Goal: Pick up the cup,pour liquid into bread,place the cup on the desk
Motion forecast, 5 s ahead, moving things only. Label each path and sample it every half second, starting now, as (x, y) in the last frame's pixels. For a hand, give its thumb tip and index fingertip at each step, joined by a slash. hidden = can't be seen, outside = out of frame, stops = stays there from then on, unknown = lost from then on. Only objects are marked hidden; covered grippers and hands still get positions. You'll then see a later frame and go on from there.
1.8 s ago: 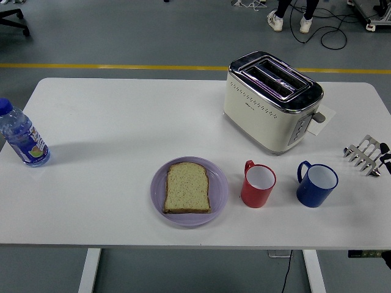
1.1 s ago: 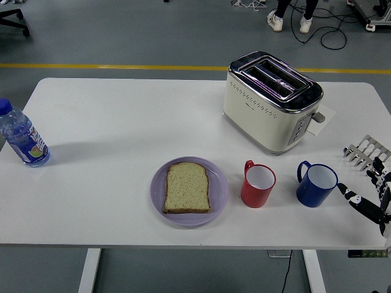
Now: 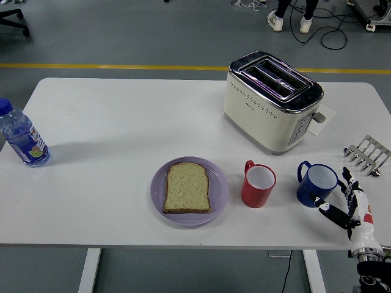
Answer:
blue mug: (317, 184) (317, 184) (317, 184) (316, 184) (317, 183) (318, 183) (320, 183) (322, 184) (337, 175) (348, 150) (342, 132)
five-fingered robot hand: (310, 195)/(345, 168) (304, 190)/(339, 166) (299, 185)/(335, 162) (295, 182)/(332, 160) (296, 180)/(334, 159) (296, 179)/(329, 160) (300, 178)/(326, 161) (304, 177)/(327, 164) (318, 168)/(345, 157) (327, 144)/(357, 133) (320, 126)/(351, 114)

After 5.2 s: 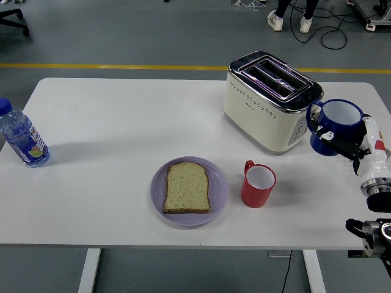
blue mug: (335, 127) (300, 118) (272, 125) (249, 127) (233, 127) (231, 129) (218, 136) (217, 147) (221, 137) (243, 118) (281, 103)
five-fingered robot hand: (312, 121)/(345, 108) (276, 120)/(304, 96) (254, 139)/(274, 106) (236, 146)/(249, 107) (225, 147)/(227, 105) (229, 146)/(216, 110) (221, 150)/(201, 121) (220, 160)/(199, 136) (220, 153)/(206, 121) (229, 136)/(242, 95) (259, 110)/(288, 79)

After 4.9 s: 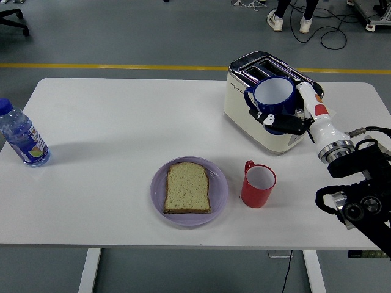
blue mug: (273, 104) (314, 100) (337, 124) (335, 156) (326, 170) (316, 173) (316, 178) (315, 181) stops
five-fingered robot hand: (251, 111)/(279, 79) (289, 104)/(323, 76) (314, 124)/(348, 105) (313, 153)/(344, 138) (305, 167)/(332, 151) (297, 170)/(321, 155) (297, 174)/(320, 158) (296, 177)/(318, 161) (298, 179)/(316, 162) (298, 179)/(317, 162) (297, 179)/(321, 160)

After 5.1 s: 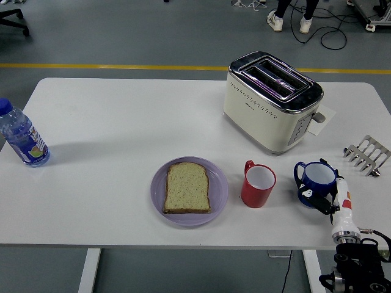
five-fingered robot hand: (297, 179)/(321, 159) (296, 178)/(326, 156) (296, 179)/(329, 154) (298, 178)/(332, 147) (299, 170)/(335, 134) (334, 151)/(365, 109) (365, 137)/(374, 104) (384, 138)/(376, 113) (389, 144)/(380, 121) (390, 148)/(380, 127) (390, 151)/(381, 131)

